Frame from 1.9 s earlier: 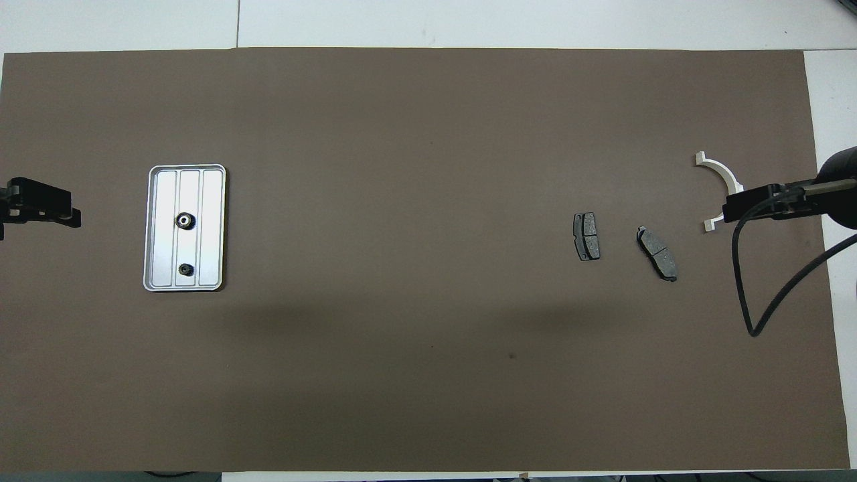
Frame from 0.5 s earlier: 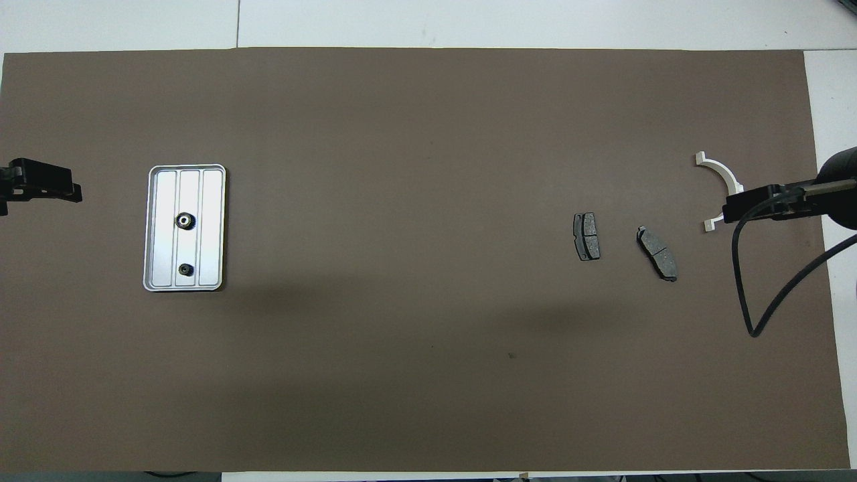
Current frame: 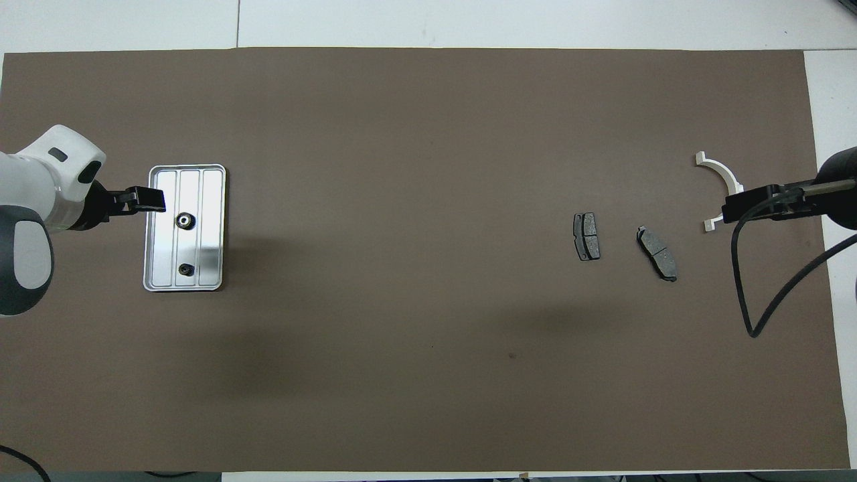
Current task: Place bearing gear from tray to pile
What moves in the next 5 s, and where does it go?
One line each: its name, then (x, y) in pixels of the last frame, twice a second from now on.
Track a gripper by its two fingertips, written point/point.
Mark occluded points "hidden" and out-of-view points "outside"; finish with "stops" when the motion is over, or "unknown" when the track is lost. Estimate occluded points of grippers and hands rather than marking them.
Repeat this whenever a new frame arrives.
large black bearing gear: (185, 221) (185, 221) (185, 221) (185, 221) (185, 221) (186, 220) (206, 205) hidden hidden hidden (383, 240)
robot's left gripper: (160, 204)/(108, 214) (181, 208)/(160, 213) (187, 208)/(160, 215) (189, 208)/(161, 216) (193, 212)/(165, 221) (190, 213)/(173, 218) (221, 193)/(205, 200) (356, 209)/(341, 220) (386, 226)/(372, 236) (387, 228)/(368, 243) (342, 216)/(299, 240)
robot's right gripper: (804, 207)/(729, 213) (804, 207)/(729, 213) (800, 207)/(725, 214) (800, 208)/(725, 214) (800, 209)/(725, 215) (800, 209)/(725, 215) (800, 209)/(725, 215) (793, 209)/(718, 217) (773, 212)/(700, 222) (677, 239)/(609, 242) (610, 250)/(549, 244)

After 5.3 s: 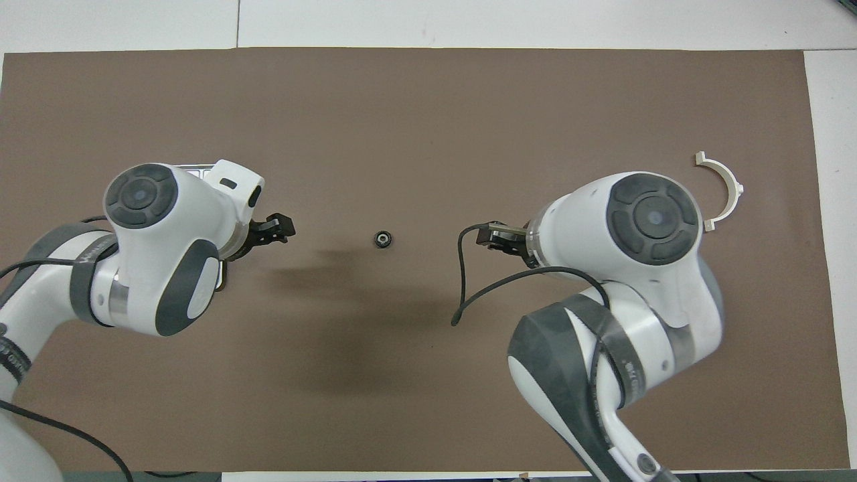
small black bearing gear: hidden (186, 269) (186, 269) (186, 269) (186, 269) (186, 269) (186, 269) (186, 269) (189, 251) (213, 234) (290, 229)
robot's left gripper: (281, 234)/(234, 252) (208, 255)/(159, 260) (195, 260)/(154, 265) (198, 262)/(164, 268) (202, 262)/(168, 268) (199, 264)/(169, 269) (197, 265)/(170, 269) (191, 265)/(180, 267) (189, 247)/(177, 250) (206, 233)/(195, 237) (318, 225)/(307, 232)
robot's right gripper: (552, 256)/(497, 242) (466, 255)/(419, 231) (424, 242)/(381, 223) (407, 243)/(365, 226) (406, 246)/(364, 230) (399, 238)/(365, 225) (396, 236)/(365, 224) (391, 233)/(370, 224) (389, 231)/(373, 225) (425, 219)/(409, 212) (538, 170)/(517, 170)

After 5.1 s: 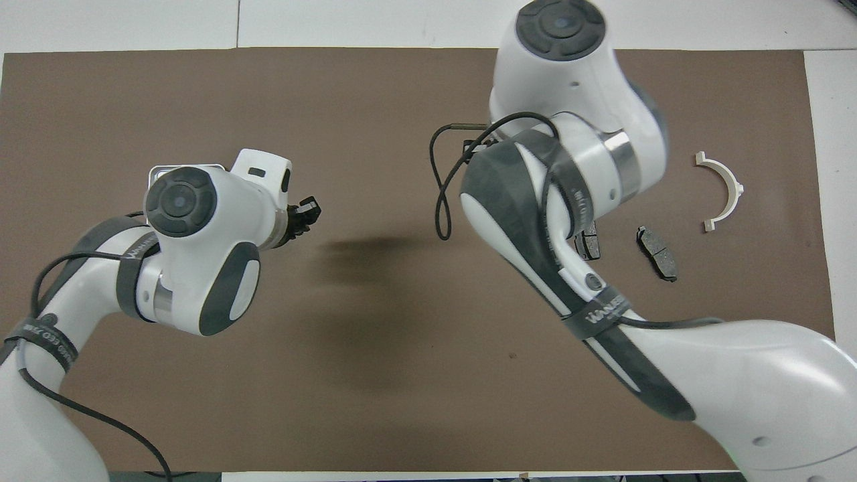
small black bearing gear: (300, 229) hidden hidden hidden (380, 229) (380, 229) (380, 229) hidden hidden hidden hidden
robot's left gripper: (331, 226)/(320, 232) (386, 221)/(377, 228) (384, 222)/(375, 228) (384, 223)/(375, 229) (377, 216)/(347, 236) (242, 195)/(190, 222) (148, 210)/(85, 235) (117, 210)/(54, 229) (109, 199)/(47, 217) stops
robot's right gripper: (555, 164)/(533, 165) (638, 142)/(620, 148) (661, 148)/(645, 155) (652, 149)/(637, 156) (650, 148)/(627, 159) (581, 170)/(530, 173) (451, 241)/(402, 225) (411, 245)/(366, 228) (411, 242)/(369, 226) (409, 242)/(371, 228) (399, 236)/(378, 228)

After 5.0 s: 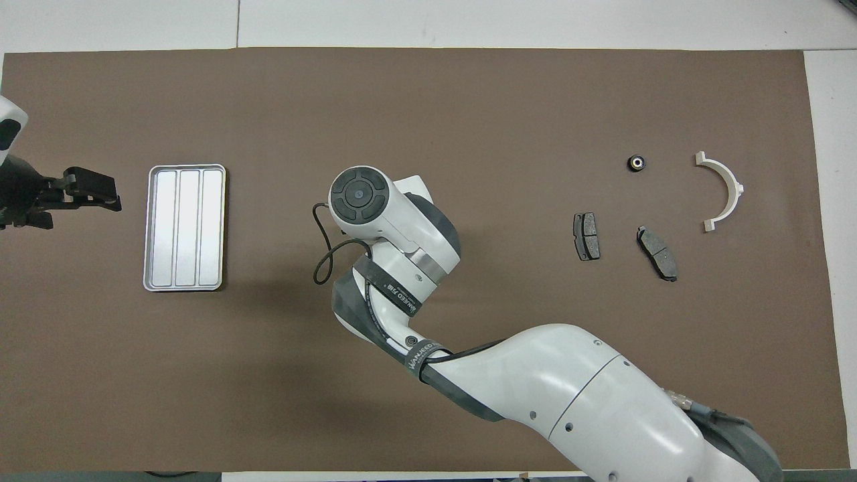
robot's right gripper: (399, 236)/(378, 228) (393, 233)/(383, 229) (456, 191)/(444, 190) (560, 146)/(548, 148) (586, 148)/(575, 151) (592, 148)/(572, 154) (607, 137)/(562, 150) (623, 134)/(575, 148) (676, 135)/(622, 155) (786, 172)/(715, 190) (847, 203)/(768, 213)

